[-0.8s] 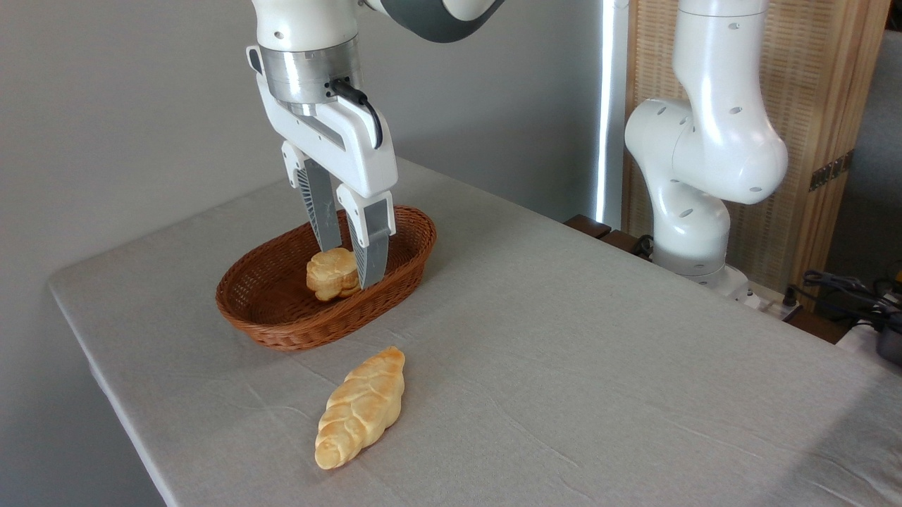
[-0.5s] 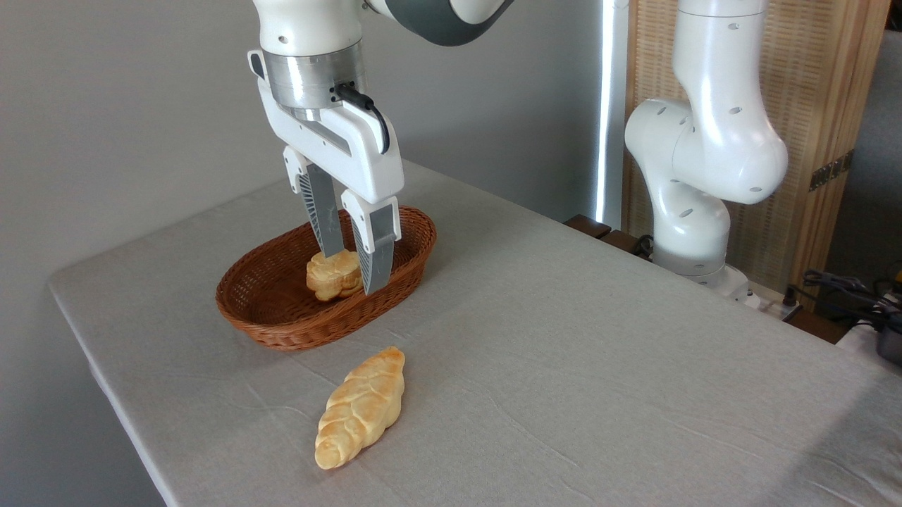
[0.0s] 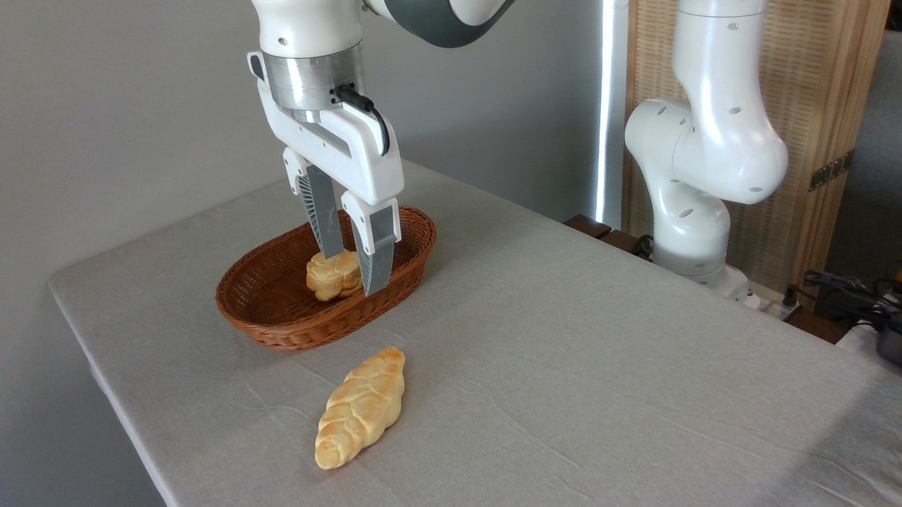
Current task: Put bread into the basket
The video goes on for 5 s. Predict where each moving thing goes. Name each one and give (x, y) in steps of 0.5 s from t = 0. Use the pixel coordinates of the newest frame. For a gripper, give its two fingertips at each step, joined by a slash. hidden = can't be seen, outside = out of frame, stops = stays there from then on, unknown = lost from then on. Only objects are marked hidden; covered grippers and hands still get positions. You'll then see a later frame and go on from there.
long braided bread: (361, 408) (361, 408) (361, 408) (362, 407) (370, 407) (384, 414) (390, 412) (359, 366) (329, 321) (300, 268) (298, 243)
robot gripper: (328, 259)/(368, 296) (314, 292)/(368, 324) (302, 358)/(368, 380) (314, 384)/(379, 407) (331, 389)/(390, 414) (354, 397)/(409, 425) (368, 396)/(419, 426) (343, 355)/(382, 383) (318, 313)/(344, 339) (296, 265)/(311, 288) (297, 243)/(311, 265)

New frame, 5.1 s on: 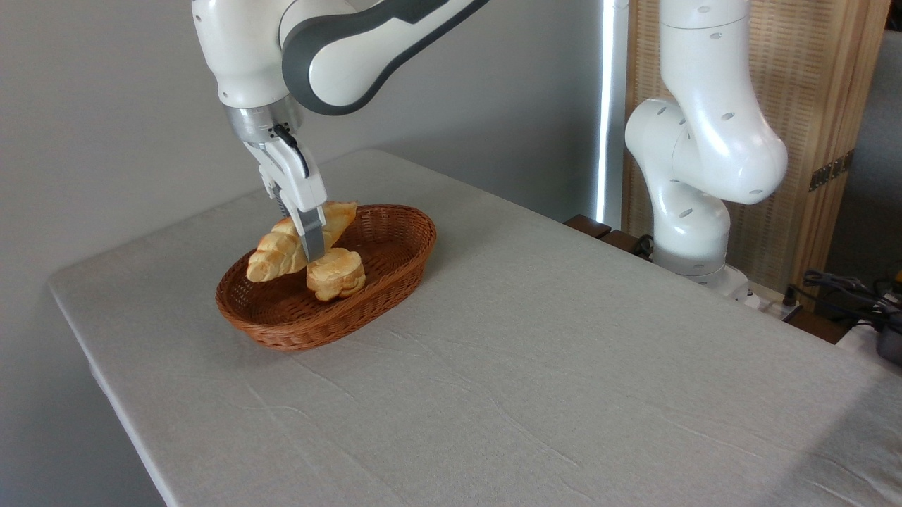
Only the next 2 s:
long braided bread: (299, 241) (293, 272) (296, 275) (296, 275) (318, 293)
robot gripper: (297, 241)/(311, 263) (297, 242)/(318, 272) (289, 241)/(318, 273) (265, 223)/(302, 252) (249, 240)/(295, 272)

